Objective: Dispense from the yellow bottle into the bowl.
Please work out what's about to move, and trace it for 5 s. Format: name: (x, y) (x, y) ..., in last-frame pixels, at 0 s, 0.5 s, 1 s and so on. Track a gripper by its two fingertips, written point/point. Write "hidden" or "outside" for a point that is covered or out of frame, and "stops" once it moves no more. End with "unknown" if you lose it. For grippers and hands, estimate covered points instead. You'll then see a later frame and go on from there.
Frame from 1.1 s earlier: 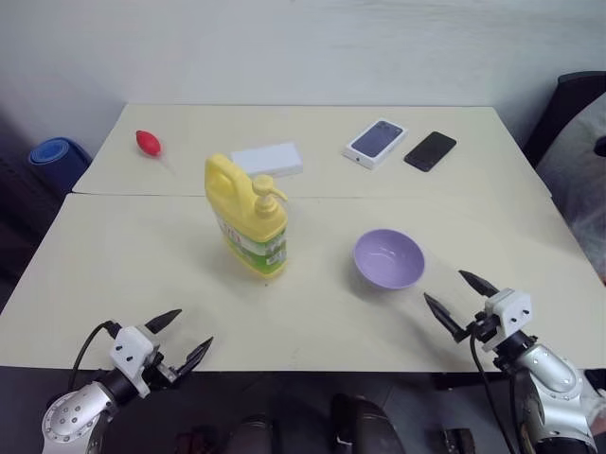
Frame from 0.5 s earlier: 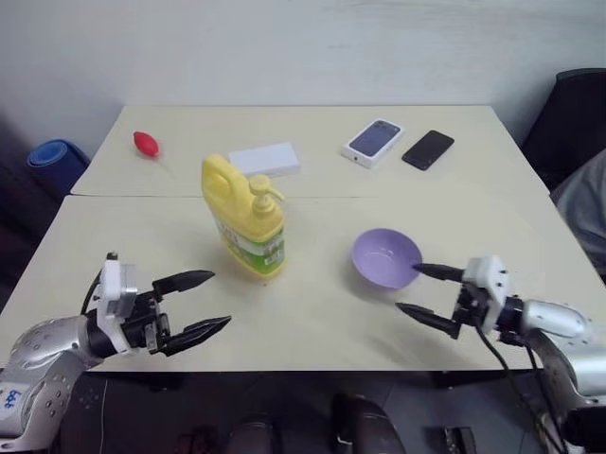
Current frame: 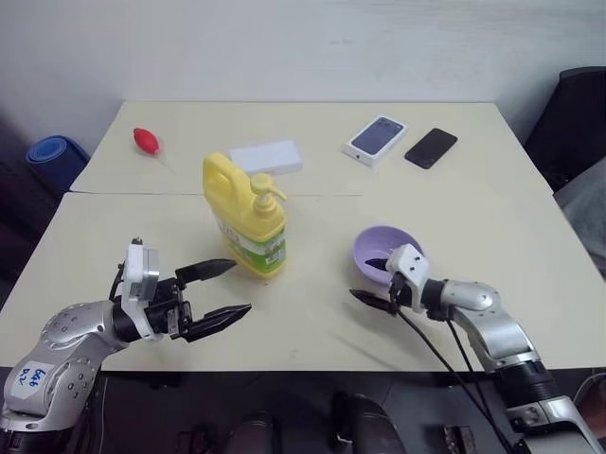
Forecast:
purple bowl: (387, 258) (387, 253) (358, 236) (332, 239) (323, 239) (320, 236) (320, 235) (321, 233) (321, 228) (360, 236) (408, 247)
left gripper: (237, 262)/(252, 305) (232, 259)/(247, 301) (218, 133)/(228, 165) (268, 160)/(269, 164) (274, 169)/(275, 172) (280, 166)/(281, 169) (282, 144)/(283, 147) (287, 163)/(288, 166) (286, 169)/(286, 172) (250, 205)/(251, 209) (206, 249)/(208, 254)
right gripper: (365, 262)/(348, 290) (369, 269)/(362, 274) (349, 266)/(346, 275) (325, 270)/(323, 280) (316, 270)/(314, 280) (313, 267)/(312, 277) (313, 265)/(312, 276) (313, 263)/(312, 274) (313, 259)/(312, 270) (348, 261)/(344, 271) (390, 264)/(384, 273)

